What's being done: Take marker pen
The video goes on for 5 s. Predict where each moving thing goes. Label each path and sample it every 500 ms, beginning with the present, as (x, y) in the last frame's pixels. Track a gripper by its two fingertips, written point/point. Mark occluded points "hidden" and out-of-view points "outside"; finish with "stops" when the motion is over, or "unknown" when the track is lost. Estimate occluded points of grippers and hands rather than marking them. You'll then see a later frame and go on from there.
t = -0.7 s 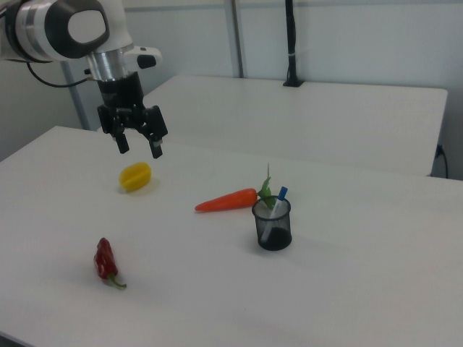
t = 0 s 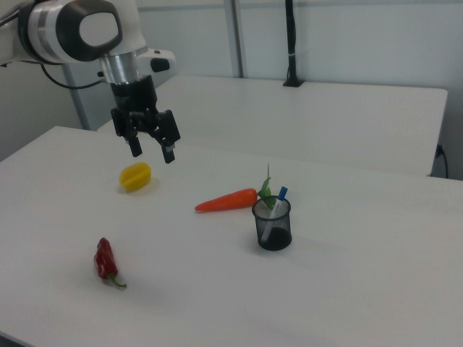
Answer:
blue and white marker pen: (274, 215) (274, 215) (274, 215) (274, 215) (275, 210) (277, 195) (279, 179) (264, 170) (215, 174) (184, 188) (159, 207)
gripper: (171, 161)/(141, 155) (230, 167)/(201, 159) (278, 180)/(251, 170) (291, 191)/(271, 182) (291, 196)/(280, 191) (289, 194)/(283, 192) (291, 174)/(285, 171) (287, 136)/(281, 134) (233, 144)/(228, 142) (188, 168)/(183, 167) (174, 186)/(169, 184)

